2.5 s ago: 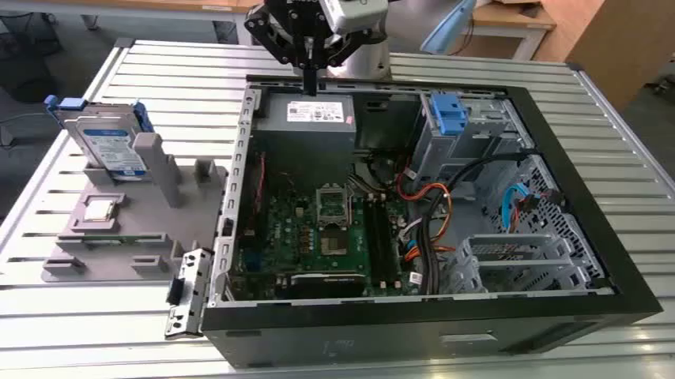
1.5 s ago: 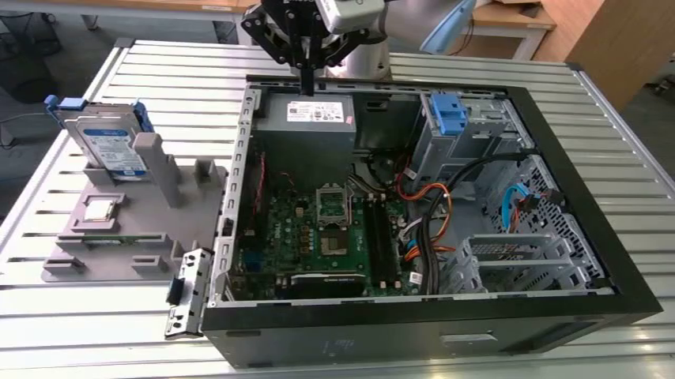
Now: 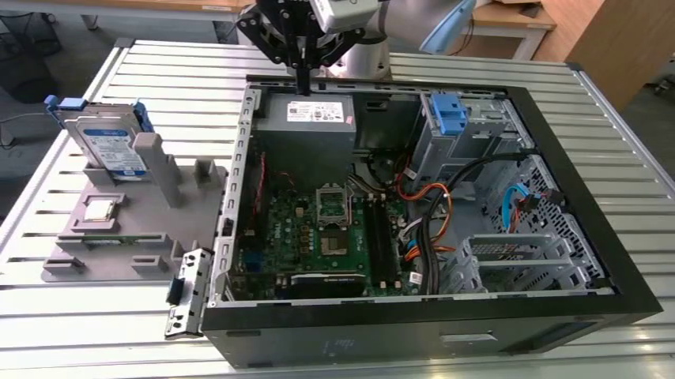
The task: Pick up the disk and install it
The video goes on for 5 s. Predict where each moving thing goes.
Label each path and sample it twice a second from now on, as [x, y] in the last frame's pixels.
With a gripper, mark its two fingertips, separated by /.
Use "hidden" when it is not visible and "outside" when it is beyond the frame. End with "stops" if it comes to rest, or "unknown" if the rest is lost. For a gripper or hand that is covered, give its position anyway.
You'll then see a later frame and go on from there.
gripper: [300, 97]/[300, 97] [298, 97]/[297, 97] [296, 97]/[296, 97] [295, 98]/[295, 98] [292, 98]/[292, 98] [292, 98]/[291, 98] [290, 98]/[290, 98] [287, 98]/[287, 98] [287, 98]/[287, 98] [284, 98]/[284, 98] [278, 98]/[278, 98]

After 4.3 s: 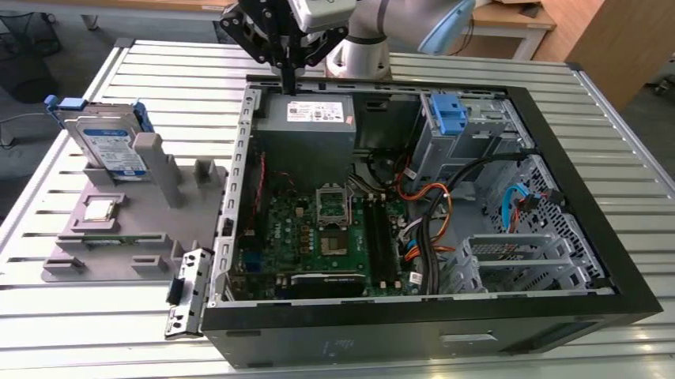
gripper: [286, 98]/[286, 98] [281, 98]/[281, 98] [274, 98]/[274, 98] [272, 98]/[272, 98] [272, 98]/[271, 98] [271, 98]/[271, 98] [267, 98]/[267, 98] [263, 99]/[262, 99] stops

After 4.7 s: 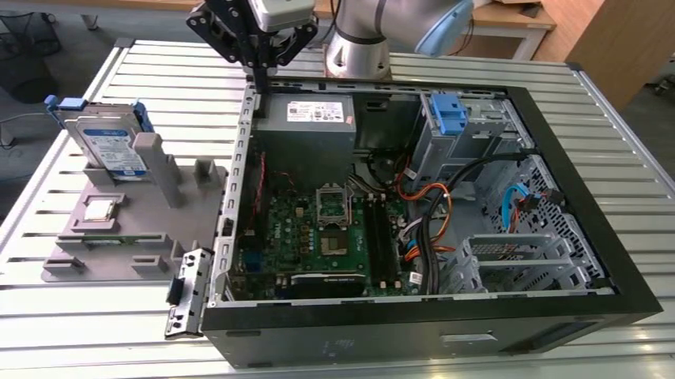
gripper: [260, 99]/[260, 99] [259, 99]/[258, 99] [258, 99]/[258, 99] [256, 99]/[256, 99] [254, 99]/[254, 99] [251, 99]/[251, 99] [250, 99]/[250, 99] [249, 99]/[249, 99] [247, 99]/[247, 99] [245, 99]/[245, 99] [241, 99]/[241, 99]

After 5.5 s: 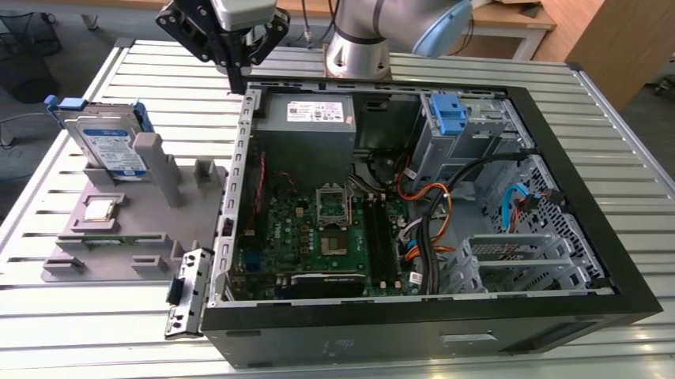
gripper: [236, 99]/[236, 99] [233, 100]/[233, 100] [232, 100]/[232, 100] [230, 100]/[230, 100] [228, 100]/[228, 100] [228, 100]/[228, 100] [226, 100]/[226, 100] stops

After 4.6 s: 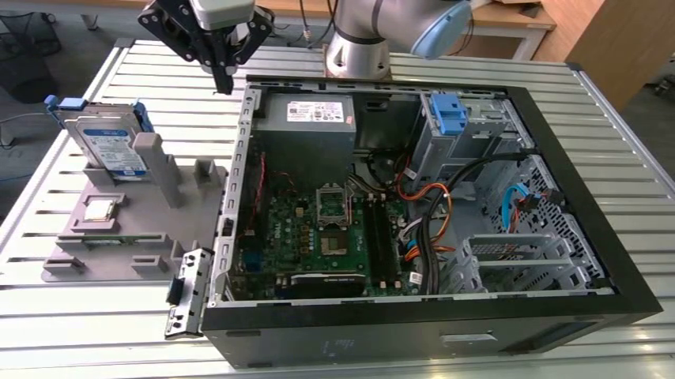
gripper: [222, 100]/[222, 100] [221, 100]/[221, 100] [219, 100]/[219, 100] [216, 100]/[216, 100] [214, 100]/[214, 100] [214, 100]/[214, 100] [214, 100]/[214, 100] [214, 100]/[213, 100] [210, 100]/[210, 100] [206, 100]/[205, 100] [199, 101]/[199, 101]

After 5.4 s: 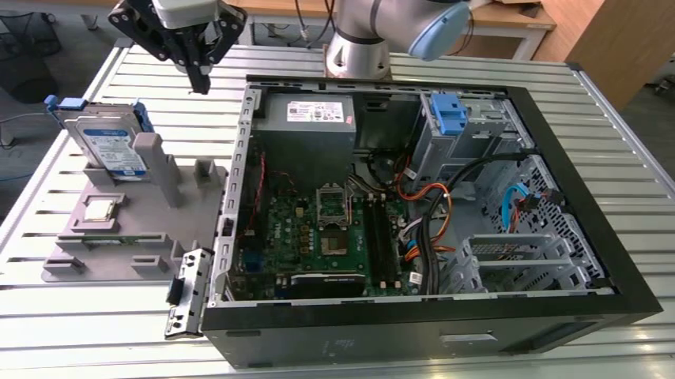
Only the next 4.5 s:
gripper: [199, 101]/[199, 101] [196, 101]/[196, 101] [190, 101]/[190, 101] [182, 102]/[182, 102] [172, 103]/[172, 103] [161, 104]/[161, 104] [150, 105]/[150, 105] [138, 105]/[138, 105] [125, 106]/[125, 106] [112, 107]/[111, 107]

